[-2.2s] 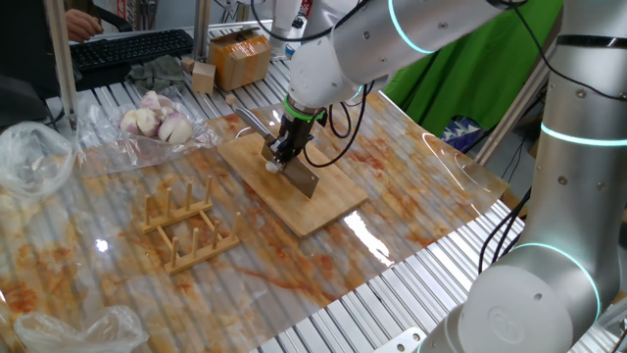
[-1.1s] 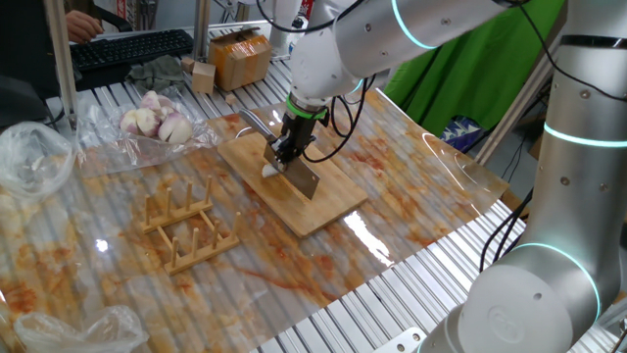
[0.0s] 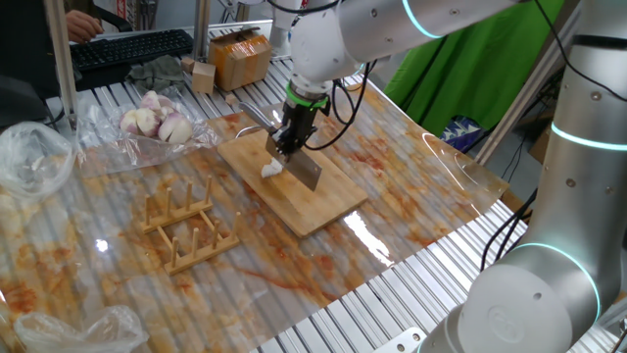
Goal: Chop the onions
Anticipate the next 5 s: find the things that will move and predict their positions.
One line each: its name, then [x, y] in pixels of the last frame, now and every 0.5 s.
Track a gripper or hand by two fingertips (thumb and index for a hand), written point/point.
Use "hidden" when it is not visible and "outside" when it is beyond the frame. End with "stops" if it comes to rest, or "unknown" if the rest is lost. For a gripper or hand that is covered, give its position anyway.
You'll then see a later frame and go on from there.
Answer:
gripper: [285, 159]/[285, 159] [290, 156]/[291, 156] [291, 156]/[292, 156] [291, 155]/[292, 155] [290, 161]/[291, 161] [287, 166]/[287, 166] [287, 161]/[287, 161] [292, 153]/[293, 153] [294, 149]/[295, 149] [293, 157]/[293, 157] [292, 158]/[292, 158]

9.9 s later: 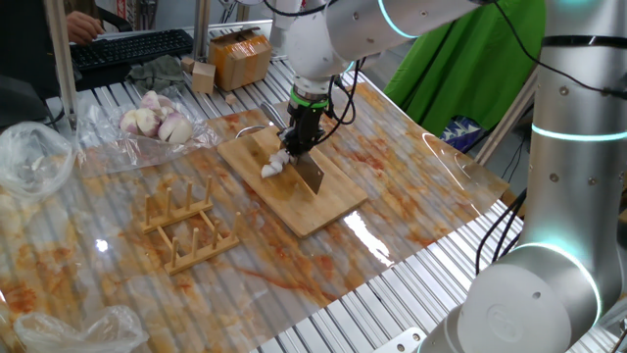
steel cleaver: [297, 154] [295, 154] [295, 154] [293, 155] [292, 155] [292, 156] [290, 150] [292, 145] [291, 137] [286, 132] [276, 133]
gripper: [295, 162]/[295, 162] [295, 162]/[295, 162] [291, 163]/[291, 163] [291, 163]/[292, 163] [291, 163]/[291, 163] [291, 165]/[292, 165] [290, 160]/[290, 160] [289, 156]/[289, 156] [292, 147]/[293, 147] [285, 141]/[285, 141] [269, 141]/[269, 141]

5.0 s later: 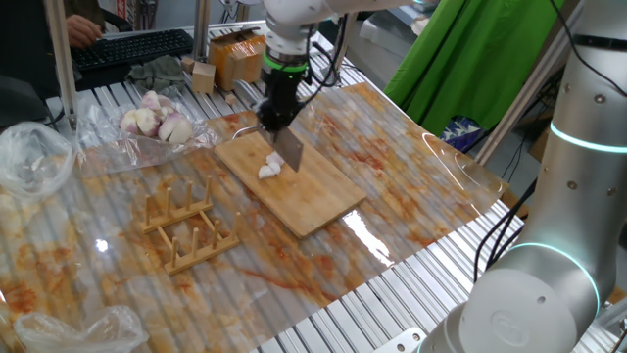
steel cleaver: [276, 133] [257, 139] [244, 151] [240, 158] [238, 161] [241, 161] [240, 162] [233, 168] [226, 177] [218, 187] [213, 197]
gripper: [272, 141]/[273, 141] [256, 145]/[257, 145] [243, 157]/[243, 157] [238, 166]/[238, 166] [239, 168]/[239, 168] [239, 168]/[239, 167] [239, 168]/[239, 168] [225, 175]/[225, 174] [217, 181]/[217, 181] [215, 192]/[215, 192] [212, 202]/[212, 202]

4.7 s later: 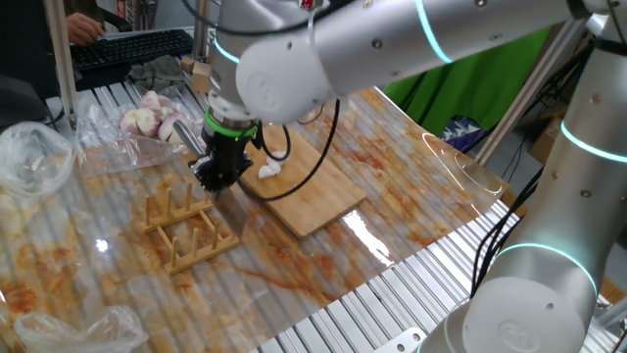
steel cleaver: [216, 190] [212, 202] [210, 202] [211, 205] [212, 206] stops
gripper: [213, 199]/[213, 199] [209, 208]/[209, 208] [206, 209]/[207, 209] [207, 212]/[208, 212] [208, 212]/[208, 212] [208, 212]/[209, 212] [208, 212]/[209, 212] [209, 213]/[210, 213] [207, 217]/[208, 217] [209, 218]/[209, 218] [202, 219]/[214, 216]

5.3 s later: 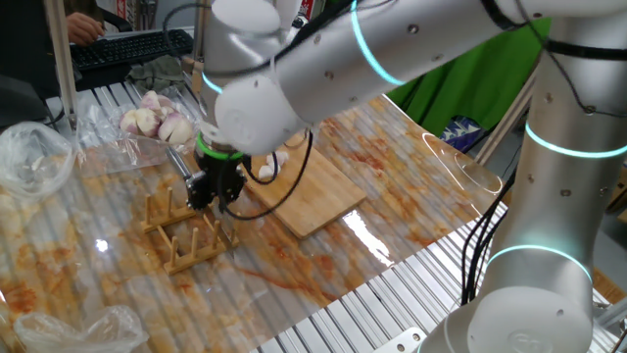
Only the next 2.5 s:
human hand: [97, 29]/[104, 34] [97, 29]/[104, 34] [96, 29]/[103, 34] [101, 30]/[108, 33] [124, 32]/[131, 29] [148, 34]/[155, 24]
gripper: [202, 216]/[219, 211] [209, 201]/[227, 198] [226, 185]/[244, 183] [247, 174]/[263, 171] [262, 163]/[270, 161] [264, 155]/[271, 153]

